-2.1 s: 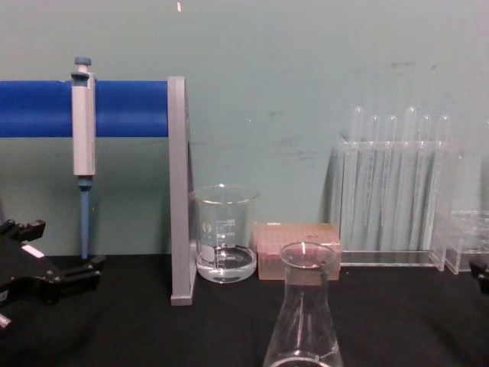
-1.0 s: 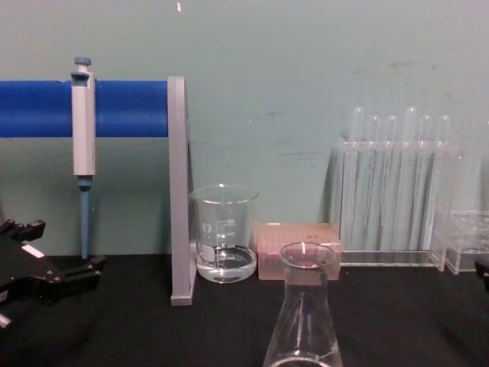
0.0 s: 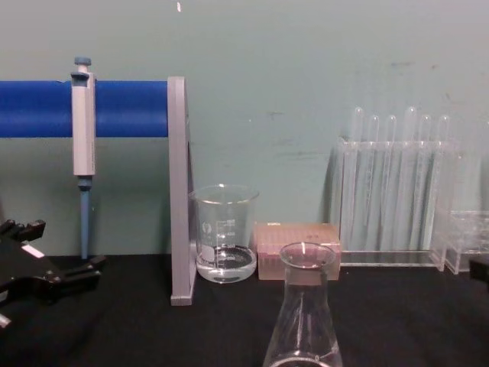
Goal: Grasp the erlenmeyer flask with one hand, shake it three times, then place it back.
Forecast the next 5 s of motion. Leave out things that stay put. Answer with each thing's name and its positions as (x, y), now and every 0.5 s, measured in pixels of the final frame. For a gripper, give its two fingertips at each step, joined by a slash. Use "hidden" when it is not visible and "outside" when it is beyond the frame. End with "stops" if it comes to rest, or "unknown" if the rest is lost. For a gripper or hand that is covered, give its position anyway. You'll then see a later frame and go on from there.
robot's right gripper: (476, 264)/outside (446, 257)/(486, 222) (404, 276)/(437, 235) (354, 288)/(382, 244) (322, 298)/(348, 254) (299, 297)/(326, 256) (285, 295)/(313, 256) stops

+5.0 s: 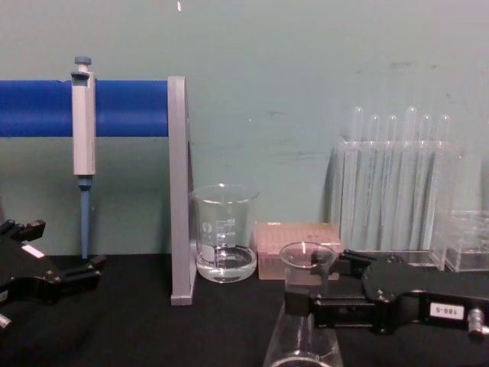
glass erlenmeyer flask: (304, 321) (304, 321) (305, 320) (305, 315) (320, 271) (352, 216) (381, 214) (347, 219) (271, 230) (269, 225) (371, 199)
robot's right gripper: (286, 295)/(312, 258) (289, 287)/(306, 263) (292, 283)/(304, 267) (294, 281)/(306, 265) (320, 204)/(336, 196) (347, 151)/(370, 145) (383, 151)/(409, 145) (354, 152)/(380, 144) (246, 164)/(269, 150) (236, 164)/(259, 150) (372, 131)/(398, 124)

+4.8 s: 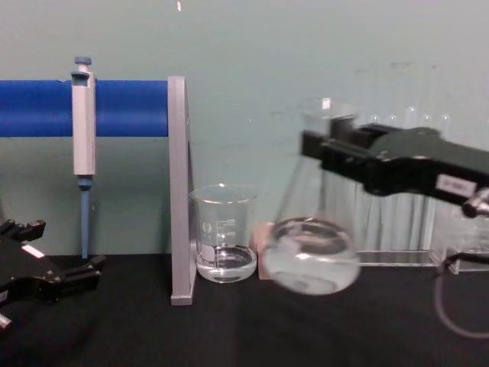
glass erlenmeyer flask: (315, 203) (455, 193) (455, 198) (326, 206) (269, 213) (344, 199) (456, 195) (443, 207) (350, 227) (292, 242) (293, 256)
robot's right gripper: (308, 138)/(332, 128) (462, 130)/outside (461, 134)/outside (326, 142)/(351, 133) (249, 146)/(272, 135) (316, 137)/(341, 128) (471, 133)/outside (458, 142)/(487, 137) (323, 165)/(347, 156) (281, 173)/(304, 163) (280, 185)/(301, 174)

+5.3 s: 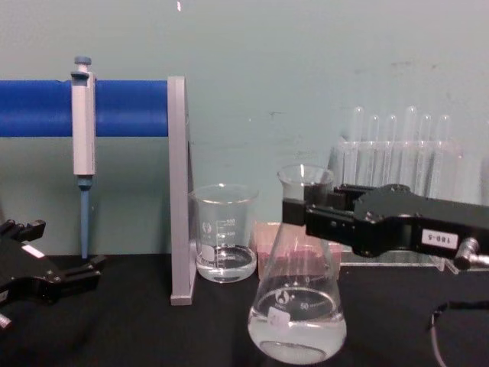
glass erlenmeyer flask: (299, 271) (305, 289) (306, 304) (305, 311) (304, 316) (304, 318) stops
robot's right gripper: (287, 203)/(306, 191) (293, 231)/(310, 216) (294, 256)/(309, 239) (290, 268)/(306, 251) (288, 277)/(304, 260) (289, 284)/(305, 267) (292, 284)/(309, 268) (294, 283)/(310, 268) (293, 284)/(310, 268) (293, 284)/(309, 268) (285, 293)/(316, 262)

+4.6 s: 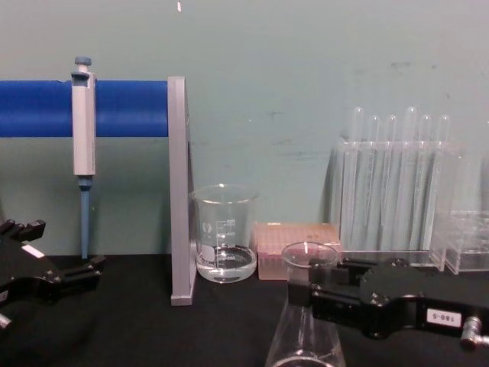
robot's right gripper: (292, 285)/(309, 268) (284, 294)/(318, 261) (283, 296)/(319, 260) (284, 300)/(320, 263) (290, 317)/(325, 277) (339, 328)/(372, 291) (374, 284)/(417, 261) (367, 224)/(420, 202) (386, 230)/(443, 213) (391, 265)/(448, 249) (392, 267)/(449, 251)

